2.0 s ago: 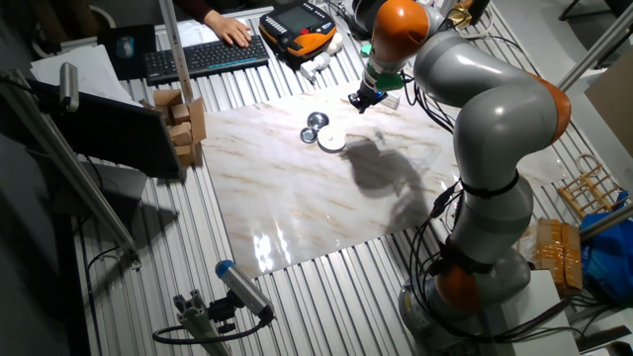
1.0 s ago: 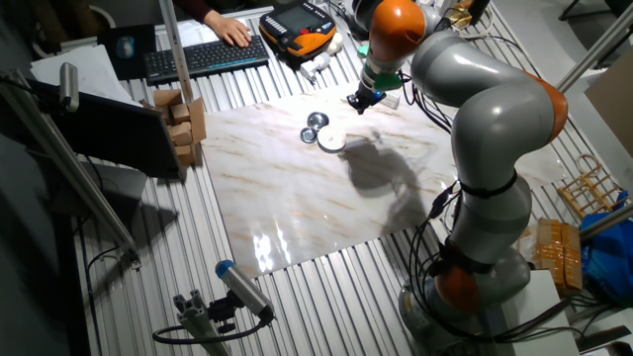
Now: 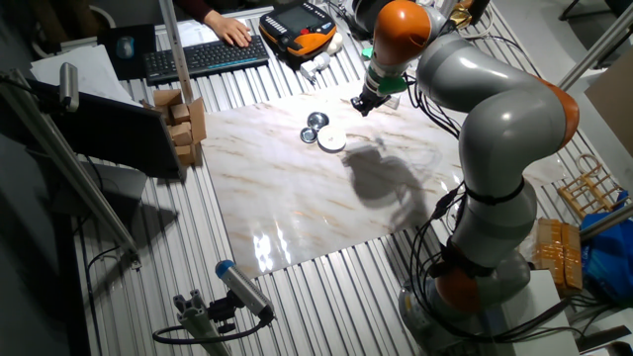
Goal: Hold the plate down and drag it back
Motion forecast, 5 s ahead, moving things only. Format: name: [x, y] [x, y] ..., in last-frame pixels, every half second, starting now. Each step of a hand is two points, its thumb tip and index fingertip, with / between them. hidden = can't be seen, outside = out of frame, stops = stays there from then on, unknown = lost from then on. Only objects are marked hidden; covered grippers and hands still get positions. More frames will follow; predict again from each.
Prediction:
human hand: [248, 29]/[250, 41] [248, 29]/[250, 41] [228, 13]/[226, 24] [162, 38]/[155, 44] [136, 49]/[127, 53] [135, 49]/[127, 53] [135, 49]/[127, 53] [134, 49]/[127, 53] [134, 49]/[126, 53] [142, 45]/[135, 50] [187, 25]/[182, 36]

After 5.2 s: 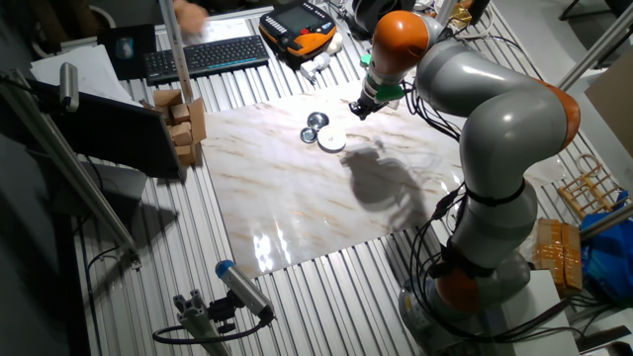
human hand: [205, 18]/[201, 31] [239, 27]/[240, 39] [248, 29]/[250, 41] [248, 28]/[250, 40] [212, 30]/[208, 40] [148, 42]/[137, 46] [136, 50]/[127, 53] stops

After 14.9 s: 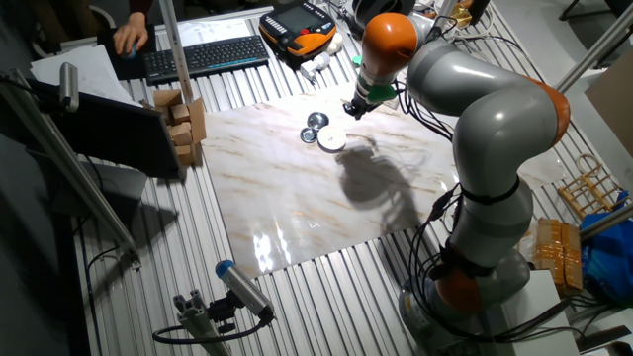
human hand: [137, 48]/[128, 51] [182, 20]/[168, 36] [241, 28]/[240, 38] [249, 30]/[251, 41] stops

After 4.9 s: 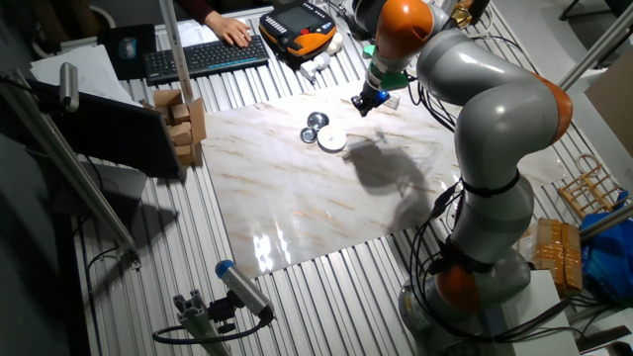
human hand: [248, 29]/[250, 41] [248, 28]/[250, 40] [248, 28]/[249, 40] [248, 27]/[250, 40] [187, 40]/[181, 46] [160, 39]/[153, 47] [200, 31]/[198, 44] [224, 44]/[225, 54] [246, 39]/[246, 50] [247, 26]/[247, 38] [227, 27]/[225, 35]

